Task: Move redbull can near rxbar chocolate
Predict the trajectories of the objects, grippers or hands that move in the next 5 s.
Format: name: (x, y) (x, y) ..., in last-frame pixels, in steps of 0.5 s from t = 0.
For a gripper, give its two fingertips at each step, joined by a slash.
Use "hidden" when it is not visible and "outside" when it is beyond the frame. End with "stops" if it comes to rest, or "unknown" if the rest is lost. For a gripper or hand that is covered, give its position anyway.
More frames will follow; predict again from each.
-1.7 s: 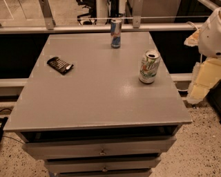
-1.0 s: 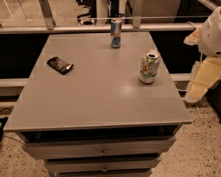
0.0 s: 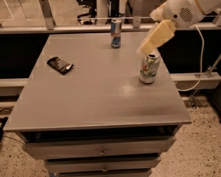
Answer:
blue and silver Red Bull can: (116, 33) (116, 33) (116, 33) (116, 33) (116, 33) (116, 33) (116, 33) (116, 33) (116, 33) (116, 32) (118, 27)
robot gripper: (139, 53)/(151, 15) (136, 50)/(150, 12) (133, 48)/(148, 11) (120, 51)/(140, 17) (108, 49)/(129, 19) (100, 43)/(120, 18) (98, 36)/(115, 15) (102, 35)/(116, 18) (106, 34)/(116, 21) (111, 32)/(116, 25) (114, 26)/(117, 22)

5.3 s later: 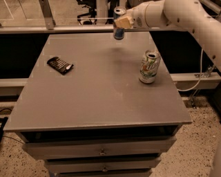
blue and silver Red Bull can: (119, 23) (100, 25) (74, 31) (69, 36) (64, 41) (66, 45) (68, 49) (71, 47) stops
robot gripper: (115, 22)/(118, 17) (96, 25)/(99, 18) (70, 30)/(74, 22) (65, 35)/(69, 27) (60, 40)/(64, 32) (62, 45)/(66, 37) (63, 48)/(67, 40) (65, 47)/(70, 37) (66, 46)/(71, 37) stops

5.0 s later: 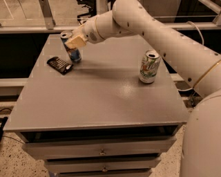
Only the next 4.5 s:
robot gripper: (66, 44)/(70, 37) (65, 42)/(68, 36) (65, 44)/(68, 37) (65, 45)/(68, 39) (65, 46)/(69, 39) (65, 49)/(71, 37) (64, 55)/(78, 30) (72, 53)/(88, 28) (94, 43)/(111, 19) (108, 36)/(127, 13)

